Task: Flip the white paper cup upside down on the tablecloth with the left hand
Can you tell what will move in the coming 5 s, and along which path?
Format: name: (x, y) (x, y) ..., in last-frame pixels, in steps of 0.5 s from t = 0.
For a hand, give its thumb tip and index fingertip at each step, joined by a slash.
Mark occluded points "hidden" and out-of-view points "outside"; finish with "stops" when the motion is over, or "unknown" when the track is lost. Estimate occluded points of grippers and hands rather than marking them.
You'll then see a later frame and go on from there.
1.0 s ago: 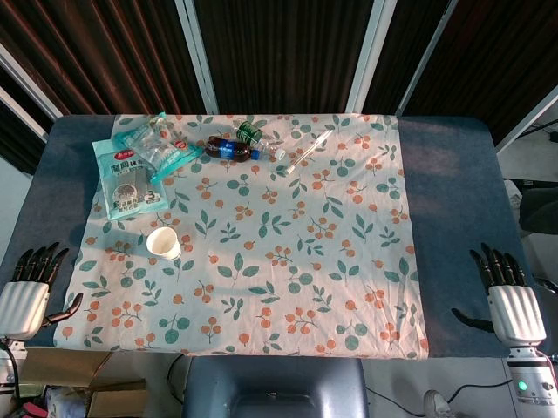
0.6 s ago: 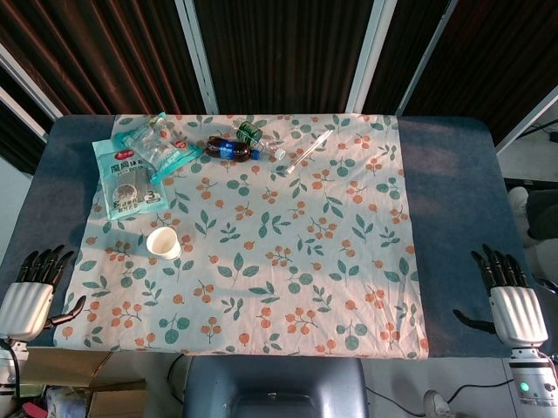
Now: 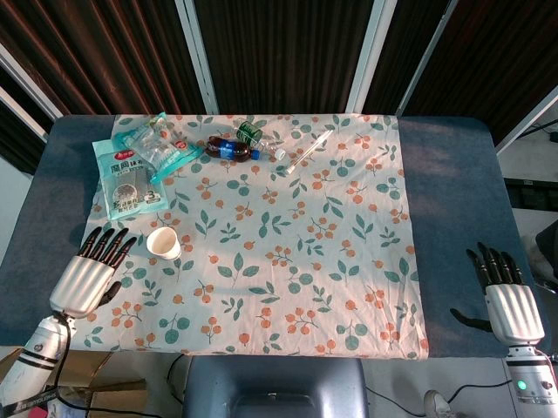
white paper cup: (164, 244) (164, 244) (164, 244) hidden hidden hidden (194, 249) (194, 247) (193, 246) (189, 237) (191, 227)
left robot hand: (119, 282)/(135, 238) (169, 258)/(185, 227) (168, 253)/(199, 232) (160, 253)/(183, 233) (166, 252)/(186, 236) (168, 253)/(185, 237) (184, 256)/(195, 233) (183, 254)/(192, 234) (184, 260)/(191, 229) (182, 264)/(192, 224) (180, 250)/(200, 211)
right robot hand: (451, 310)/(467, 250) (463, 313)/(484, 253) (461, 312)/(480, 253) (463, 311)/(480, 253) (462, 312)/(479, 254) (463, 313)/(479, 255) (459, 315)/(474, 256) stops

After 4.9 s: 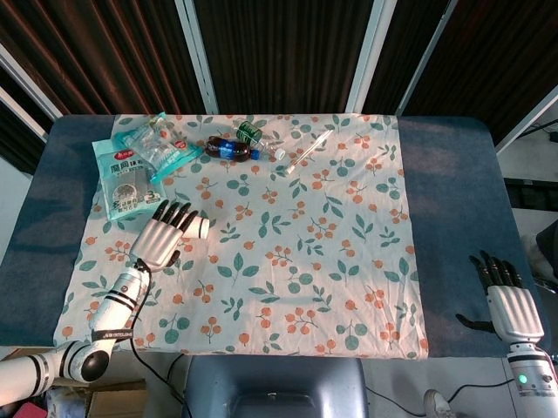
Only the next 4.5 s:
white paper cup: (191, 227) hidden hidden (187, 221) (194, 223) (189, 229) (180, 245) (178, 255) stops
left robot hand: (179, 252)/(197, 212) (187, 241)/(213, 211) (189, 235)/(219, 210) (185, 234)/(213, 214) (189, 235)/(212, 213) (189, 240)/(198, 213) (183, 254)/(186, 227) (180, 264)/(180, 230) (158, 273)/(158, 229) (126, 280)/(129, 236)

